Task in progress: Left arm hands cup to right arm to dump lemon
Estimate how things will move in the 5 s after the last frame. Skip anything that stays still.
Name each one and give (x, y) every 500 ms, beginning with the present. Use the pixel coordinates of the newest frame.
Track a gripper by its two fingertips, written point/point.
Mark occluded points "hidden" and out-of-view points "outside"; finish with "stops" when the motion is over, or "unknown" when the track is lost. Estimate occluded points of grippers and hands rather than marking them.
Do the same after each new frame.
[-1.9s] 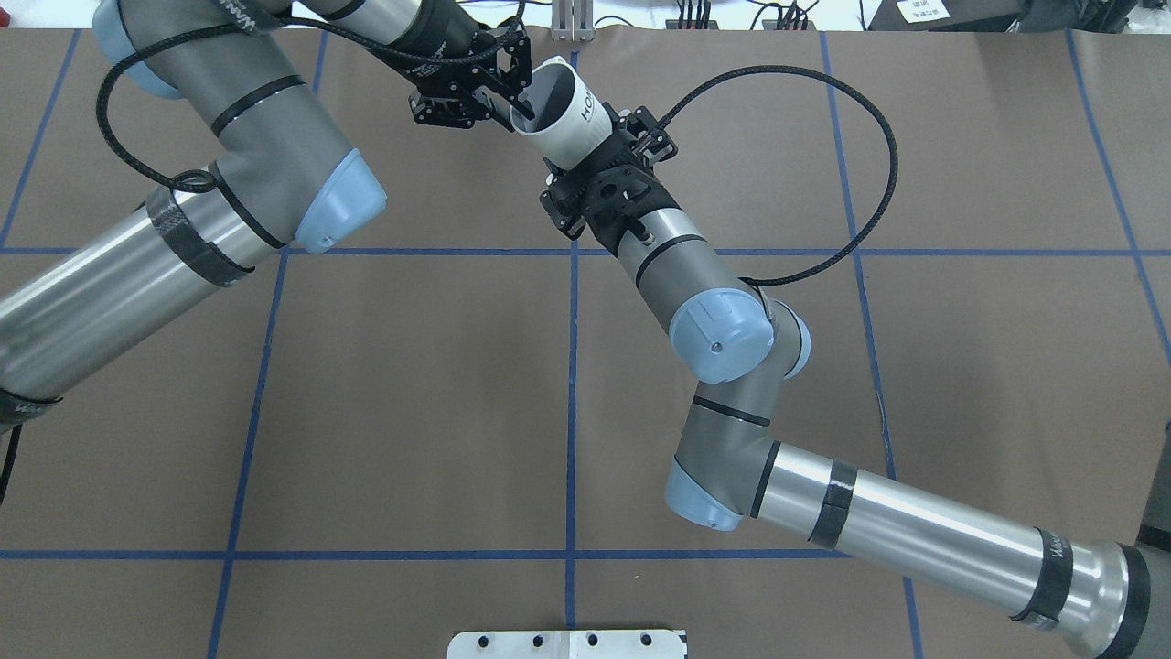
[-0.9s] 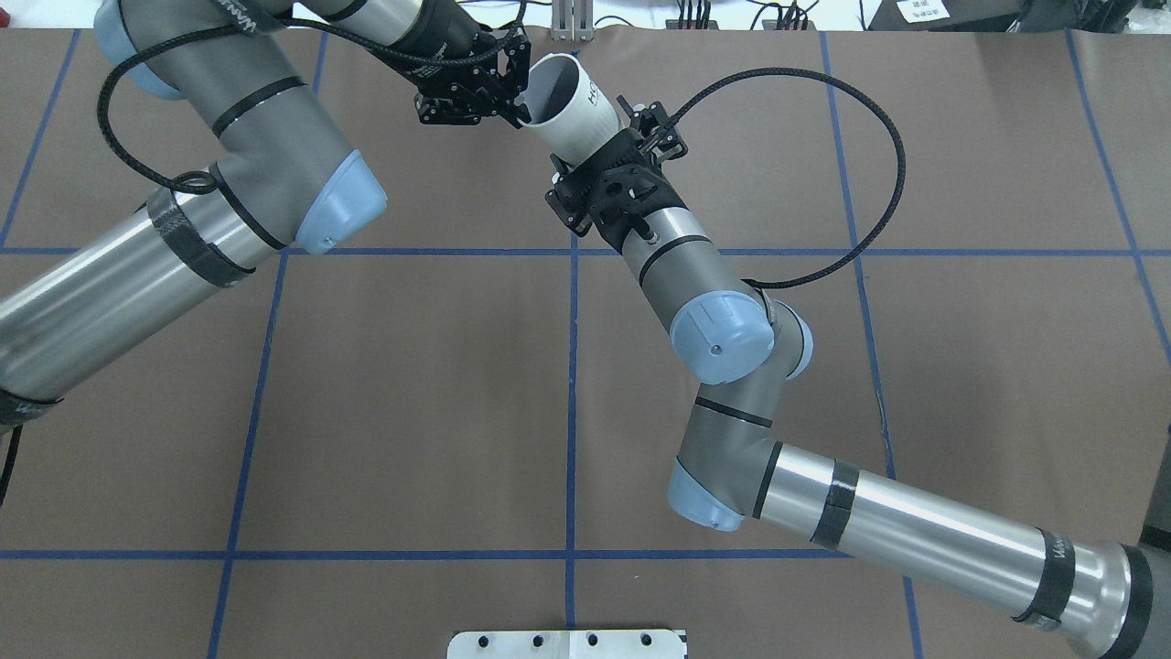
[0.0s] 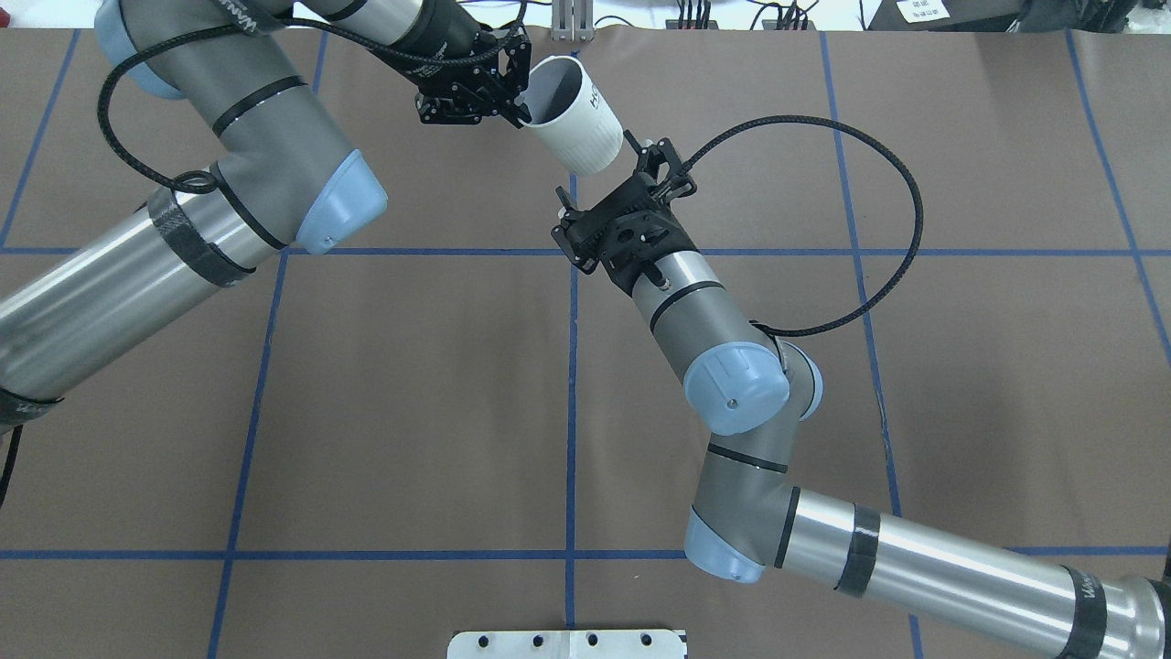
white mug: (574, 115) (570, 115) (513, 114) (447, 112) (370, 126) (250, 179) (139, 248) (99, 281) (86, 297) (78, 306) (77, 306)
robot's left gripper: (521, 119)/(524, 117) (518, 119)/(521, 117) (485, 118)/(488, 116) (399, 111)/(402, 109) (317, 122)/(320, 121) (200, 164)/(204, 164) (83, 231)/(86, 231) (35, 276)/(38, 277) (30, 285)/(34, 285) (7, 272)/(46, 282) outside
robot's right gripper: (561, 191)/(622, 140) (567, 228)/(632, 177) (591, 216)/(660, 166) (625, 157)/(696, 112) (687, 97)/(756, 53) (761, 67)/(829, 31) (849, 69)/(915, 34) (957, 41)/(1020, 3) (1034, 42)/(1092, 7) (1067, 71)/(1123, 37) (1129, 83)/outside

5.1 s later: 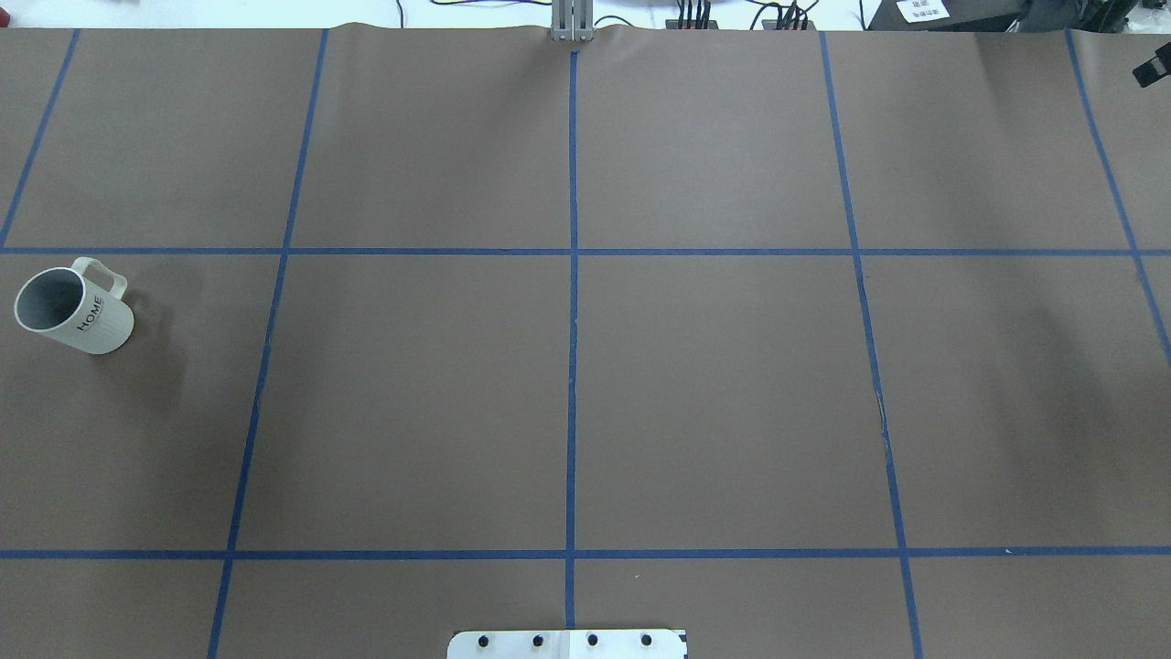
robot's right gripper: (1148, 81)/outside outside outside outside outside outside outside outside outside stops

